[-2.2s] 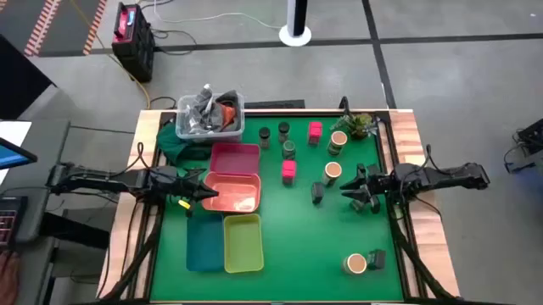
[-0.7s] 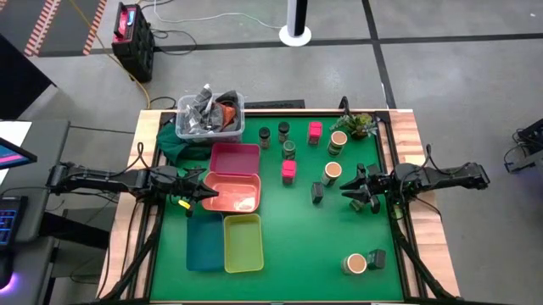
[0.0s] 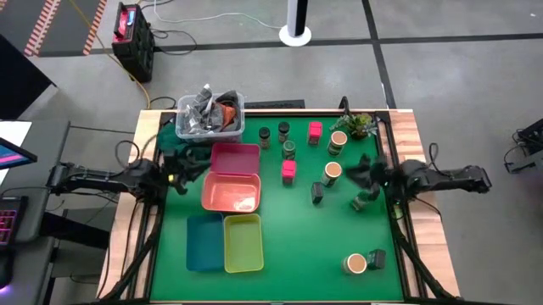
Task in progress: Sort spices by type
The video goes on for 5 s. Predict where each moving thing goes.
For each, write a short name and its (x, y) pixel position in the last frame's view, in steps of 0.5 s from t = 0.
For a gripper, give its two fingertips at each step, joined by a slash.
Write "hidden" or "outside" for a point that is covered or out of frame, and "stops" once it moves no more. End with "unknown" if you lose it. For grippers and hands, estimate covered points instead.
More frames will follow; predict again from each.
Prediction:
green-lidded spice jar: (361, 202) (361, 202) (361, 202) (361, 202) (361, 202) (361, 202) (361, 202) (360, 202) (359, 202) (344, 201) (325, 200)
robot's left gripper: (212, 163)/(212, 163) (205, 152)/(205, 152) (207, 145)/(207, 145) (214, 141)/(215, 143) (225, 149)/(229, 156) (221, 143)/(225, 149) (221, 141)/(225, 146) (220, 145)/(225, 151) (220, 147)/(225, 152) stops
robot's right gripper: (344, 171)/(343, 166) (366, 141)/(360, 140) (341, 145)/(342, 142) (321, 146)/(325, 140) (314, 161)/(320, 146) (348, 183)/(355, 169) (360, 193)/(371, 180) (358, 203)/(372, 187) (356, 207)/(368, 193) (358, 205)/(366, 197) (333, 206)/(340, 196)

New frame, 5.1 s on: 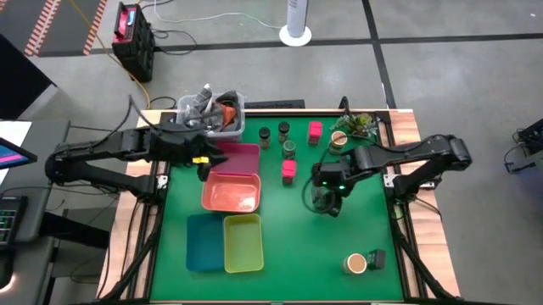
green-lidded spice jar: (321, 200) (288, 181) (260, 183) (255, 173) (253, 168) (254, 169) (255, 170) (254, 170) (252, 168) (235, 160) (225, 150)
robot's left gripper: (225, 154)/(228, 160) (237, 167)/(239, 174) (216, 161)/(218, 168) (222, 166)/(225, 174) (242, 160)/(246, 174) (256, 166)/(258, 182) (257, 167)/(258, 178) (257, 167)/(258, 177) (249, 166)/(250, 176) (228, 162)/(231, 171) (220, 146)/(226, 153)
robot's right gripper: (325, 207)/(330, 196) (290, 183)/(294, 172) (263, 188)/(265, 175) (253, 178)/(254, 165) (258, 176)/(258, 163) (259, 176)/(259, 163) (261, 178)/(261, 164) (258, 179)/(258, 164) (257, 177)/(258, 157) (263, 159)/(267, 139) (259, 165)/(263, 144)

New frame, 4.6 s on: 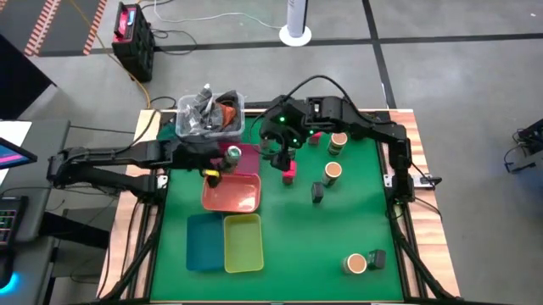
green-lidded spice jar: (231, 158) (224, 148) (221, 153) (216, 160) stops
green-lidded spice jar: (288, 151) hidden hidden (288, 151) (288, 151) (288, 151) (288, 151) (288, 150) (287, 149) (274, 141) (262, 138)
robot's left gripper: (226, 156)/(230, 165) (220, 145)/(227, 152) (217, 151)/(224, 157) (215, 155)/(223, 162) (213, 153)/(223, 161) (208, 149)/(218, 157) (207, 142)/(217, 150) (205, 133)/(215, 142) (209, 138)/(217, 149) (215, 141)/(222, 153) (237, 139)/(246, 156)
robot's right gripper: (262, 160)/(265, 139) (259, 167)/(263, 146) (272, 170)/(279, 149) (284, 162)/(291, 142) (286, 146)/(295, 128) (285, 145)/(295, 130) (284, 147)/(295, 134) (283, 152)/(293, 140) (285, 152)/(292, 144) (272, 145)/(279, 137) (258, 147)/(265, 138)

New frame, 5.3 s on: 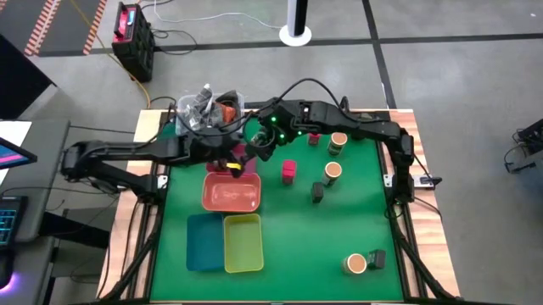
green-lidded spice jar: (259, 140) (259, 141) (251, 148) (240, 149) (238, 146) (238, 145) (240, 147) (246, 147) (244, 147) (242, 149) (242, 155)
robot's left gripper: (247, 137)/(256, 155) (254, 145)/(259, 158) (251, 148)/(256, 158) (237, 152)/(243, 160) (238, 150)/(246, 155) (236, 146)/(246, 151) (236, 147)/(245, 151) (247, 144)/(256, 152) (246, 149)/(256, 155) (241, 150)/(250, 156) (241, 153)/(249, 159)
robot's right gripper: (255, 147)/(262, 139) (254, 148)/(262, 140) (255, 148)/(264, 138) (264, 142)/(274, 130) (262, 147)/(272, 134) (263, 147)/(272, 134) (272, 141)/(281, 128) (275, 142)/(284, 128) (281, 143)/(289, 129) (279, 147)/(287, 132) (277, 147)/(284, 132)

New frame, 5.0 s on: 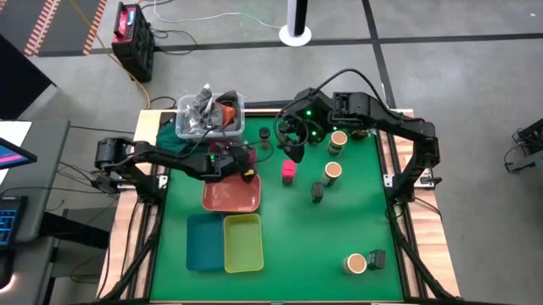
green-lidded spice jar: (242, 155) (241, 158) (240, 161) (239, 165) stops
robot's left gripper: (241, 153)/(249, 159) (242, 153)/(250, 162) (243, 152)/(252, 162) (248, 153)/(256, 161) (244, 155)/(252, 164) (243, 153)/(250, 161) (242, 157)/(248, 165) (240, 159)/(246, 166) (239, 159)/(246, 165) (237, 160)/(247, 167) (237, 163)/(246, 172)
robot's right gripper: (277, 147)/(284, 132) (276, 146)/(284, 131) (277, 145)/(285, 130) (282, 144)/(290, 129) (292, 137)/(299, 121) (287, 143)/(295, 126) stops

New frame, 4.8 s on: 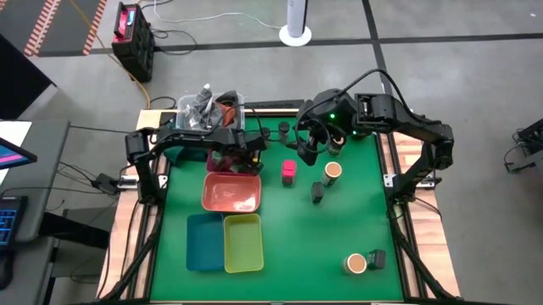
green-lidded spice jar: (240, 164) (236, 168) (236, 168) (236, 168) (237, 161) (241, 156) (245, 152) (245, 146) (243, 141) (242, 136) (238, 127)
robot's left gripper: (240, 159)/(250, 167) (226, 168)/(235, 178) (231, 169)/(237, 176) (232, 167)/(238, 174) (234, 161)/(240, 168) (238, 150)/(243, 159) (232, 151)/(238, 159) (236, 153)/(241, 161) (237, 152)/(241, 161) (235, 137)/(240, 147) (235, 126)/(239, 136)
robot's right gripper: (285, 146)/(292, 129) (285, 145)/(292, 128) (285, 145)/(292, 127) (285, 144)/(292, 127) (285, 140)/(293, 123) (272, 148)/(278, 130) (250, 159)/(254, 140) (240, 154)/(244, 137) (234, 148)/(240, 127) (237, 139)/(242, 118) (234, 125)/(239, 102)

